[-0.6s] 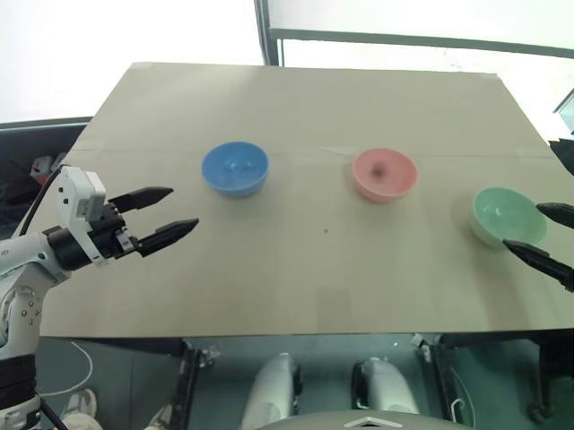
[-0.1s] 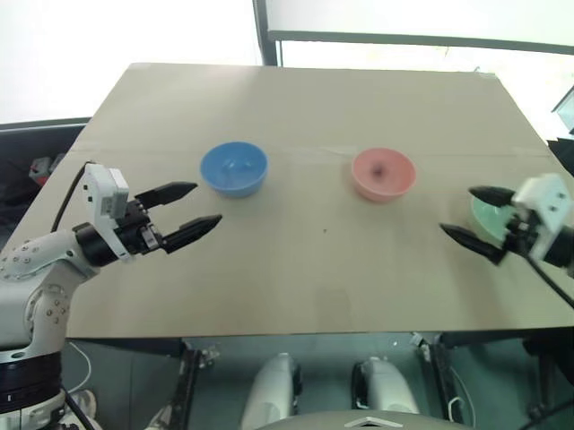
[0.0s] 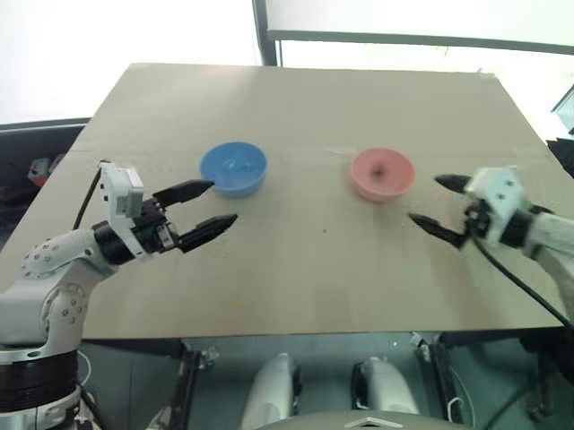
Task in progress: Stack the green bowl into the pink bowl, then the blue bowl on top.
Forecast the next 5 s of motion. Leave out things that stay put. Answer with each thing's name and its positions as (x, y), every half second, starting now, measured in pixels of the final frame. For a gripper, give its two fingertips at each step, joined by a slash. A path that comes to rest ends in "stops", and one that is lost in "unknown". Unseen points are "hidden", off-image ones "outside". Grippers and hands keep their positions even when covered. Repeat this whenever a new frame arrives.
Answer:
pink bowl: (384, 175) (360, 192) (336, 209) (329, 215) (333, 214) (338, 211) (339, 213) stops
green bowl: (507, 217) (507, 217) (507, 217) (507, 216) (506, 213) (476, 205) (414, 208) (352, 212) (340, 212) stops
blue bowl: (233, 168) (233, 168) (233, 168) (233, 168) (233, 168) (233, 168) (233, 168) (233, 168) (244, 159) (302, 132) (342, 149)
left gripper: (214, 183)/(238, 215) (218, 186)/(243, 220) (223, 189)/(247, 225) (229, 191)/(253, 227) (239, 193)/(261, 229) (242, 193)/(261, 227) (238, 188)/(255, 215) (234, 183)/(250, 204) (256, 178)/(265, 190) (305, 159)/(314, 171) (335, 161)/(341, 178)
right gripper: (434, 178)/(408, 214) (385, 202)/(370, 229) (337, 226)/(332, 245) (357, 222)/(354, 247) (445, 214)/(440, 228) (456, 202)/(450, 215) (401, 187)/(390, 210) (346, 171)/(330, 204) (356, 176)/(338, 210) (430, 193)/(404, 223) (479, 208)/(443, 245)

